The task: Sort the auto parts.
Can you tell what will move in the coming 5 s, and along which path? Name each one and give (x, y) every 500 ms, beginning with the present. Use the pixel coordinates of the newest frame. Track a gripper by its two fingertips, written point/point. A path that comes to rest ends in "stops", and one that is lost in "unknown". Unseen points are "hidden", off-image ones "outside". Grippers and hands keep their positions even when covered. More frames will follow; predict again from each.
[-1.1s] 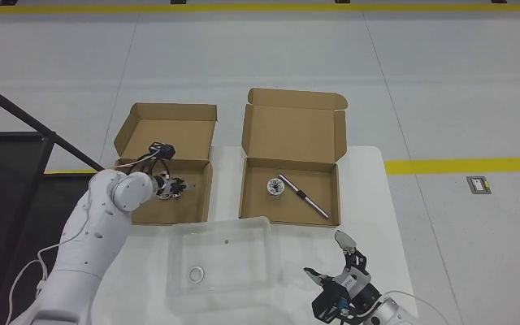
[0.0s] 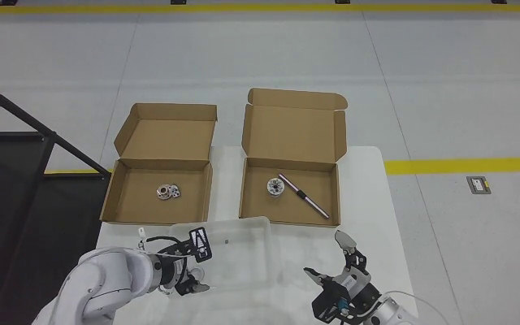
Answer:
silver metal ring: (196, 275) (196, 275) (196, 275) (196, 275) (196, 275) (200, 273) (206, 263) (199, 236) (191, 215) (182, 195) (183, 192)
robot's left gripper: (195, 241)/(208, 295) (193, 242)/(209, 285) (193, 249)/(199, 279) (194, 257)/(197, 279) (196, 257)/(198, 279) (197, 261)/(199, 275) (212, 259)/(212, 259) (194, 223)/(194, 223) (186, 213)/(186, 214) (175, 189)/(176, 189) (184, 189)/(184, 189)

